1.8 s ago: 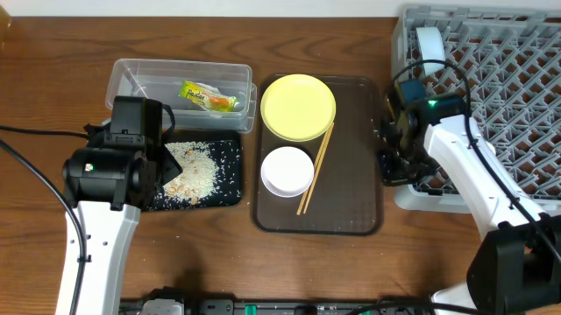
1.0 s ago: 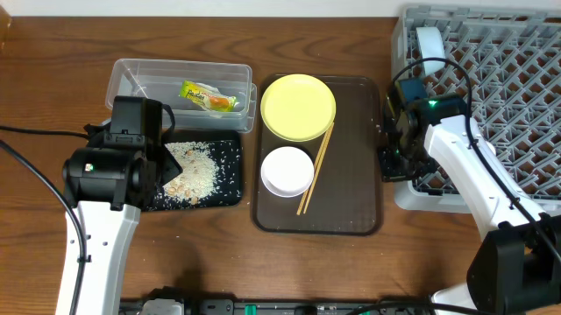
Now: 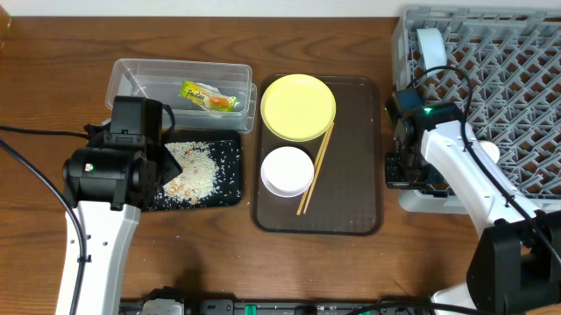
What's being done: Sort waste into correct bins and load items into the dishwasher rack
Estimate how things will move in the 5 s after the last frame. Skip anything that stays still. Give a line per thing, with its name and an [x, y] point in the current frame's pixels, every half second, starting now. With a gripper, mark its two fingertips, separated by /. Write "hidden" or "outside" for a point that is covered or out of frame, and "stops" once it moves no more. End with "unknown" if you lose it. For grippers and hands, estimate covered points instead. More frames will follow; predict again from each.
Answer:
pale pink bowl: [288, 171] [288, 171] [288, 171] [288, 171] [333, 104] [360, 64] hidden [522, 25] [515, 35] [502, 35] [489, 45]
robot's right gripper: [409, 188]/[409, 188] [391, 180]/[410, 179] [322, 140]/[341, 134] [305, 166]/[314, 164] [326, 137]/[326, 137] [460, 17]/[460, 17] [544, 2]/[544, 2] [531, 32]/[531, 32] [530, 35]/[530, 35] [514, 37]/[514, 37] [495, 46]/[500, 46]

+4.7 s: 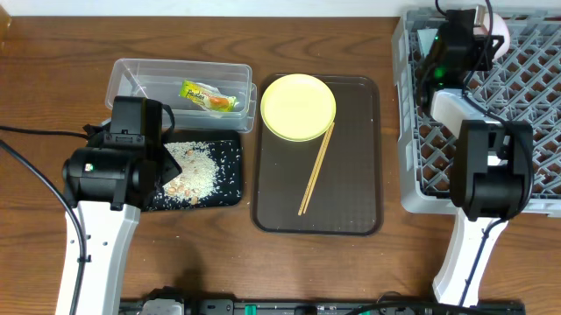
pale pink bowl: [494, 36] [486, 51] hidden [465, 55] [466, 55] [467, 55] [466, 57] stops
robot's right gripper: [501, 39]/[501, 39] [482, 47]/[503, 50] [482, 47]/[514, 47] [450, 90]/[486, 94] [477, 152]/[477, 152] [472, 181]/[472, 181] [466, 198]/[466, 198] [465, 202]/[465, 202] [448, 196]/[448, 196] [427, 197]/[427, 197] [421, 196]/[421, 196]

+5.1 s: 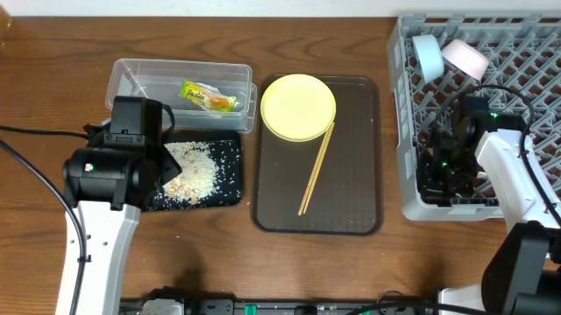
robot's right gripper: [420, 196]/[420, 196] [418, 198]/[418, 198] [420, 202]/[420, 202] [420, 142]/[435, 145] [353, 122]/[372, 120] [314, 160]/[332, 159] [314, 171]/[330, 171] [321, 174]/[337, 175] [319, 171]/[336, 171] [327, 163]/[345, 165] [328, 168]/[347, 171]

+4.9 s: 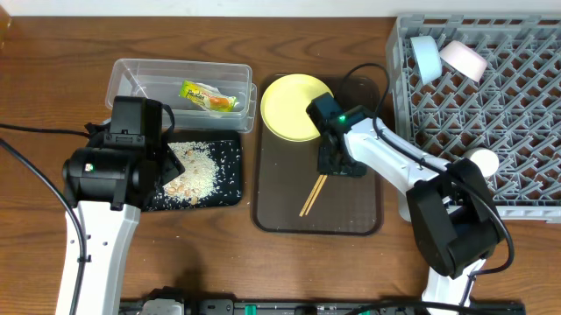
wooden chopstick A: [329, 172] [328, 172] [330, 174] [335, 175] [363, 159] [406, 134] [427, 125] [419, 134] [417, 139] stops
robot's right gripper: [330, 170]/[348, 171] [324, 171]/[342, 173] [327, 176]/[345, 178] [336, 180]/[336, 180] [347, 166]/[347, 166] [412, 142]/[412, 142] [429, 125]/[429, 125] [412, 127]/[429, 126] [368, 115]/[389, 112] [311, 161]/[329, 160] [325, 179]/[326, 179]

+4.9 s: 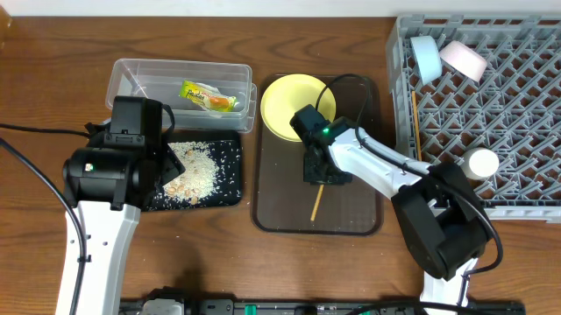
yellow plate: [298, 108] [298, 108] [298, 108] [298, 108] [298, 108] [298, 108] [301, 118] [312, 124] [389, 79] [425, 79] [447, 92]
wooden chopstick B: [326, 174] [335, 179] [368, 162] [402, 146] [415, 147] stops
robot's right gripper: [320, 179]/[329, 179] [336, 181]/[336, 181] [401, 139]/[401, 139] [414, 135]/[430, 134] [370, 94]/[394, 91] [321, 109]/[342, 110] [333, 129]/[336, 129] [347, 130]/[347, 130] [432, 72]/[432, 72] [533, 70]/[533, 70] [520, 97]/[520, 97]

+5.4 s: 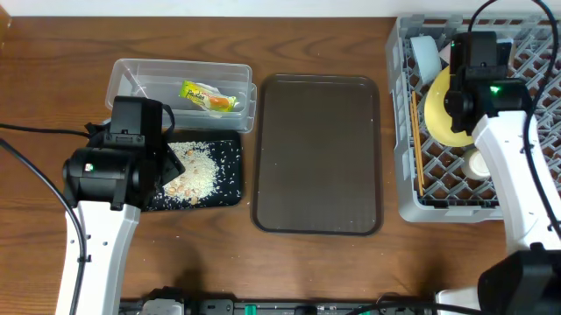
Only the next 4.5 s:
yellow plate: [465, 102] [489, 100] [477, 99] [464, 103] [440, 109] [427, 113] stops
robot's left gripper: [124, 186]/[161, 164] [124, 186]/[161, 164] [124, 186]/[161, 164] [123, 186]/[161, 164] [123, 186]/[161, 165] [123, 187]/[161, 165] [136, 159]/[175, 142] [149, 201]/[188, 189] [142, 205]/[189, 191] [142, 204]/[190, 190]
robot's right gripper: [507, 98]/[507, 98] [528, 95]/[528, 95] [515, 94]/[515, 94] [507, 94]/[507, 94] [451, 90]/[488, 89] [423, 84]/[466, 87] [403, 98]/[429, 99] [402, 141]/[429, 145] [417, 179]/[466, 188] [420, 215]/[470, 226]

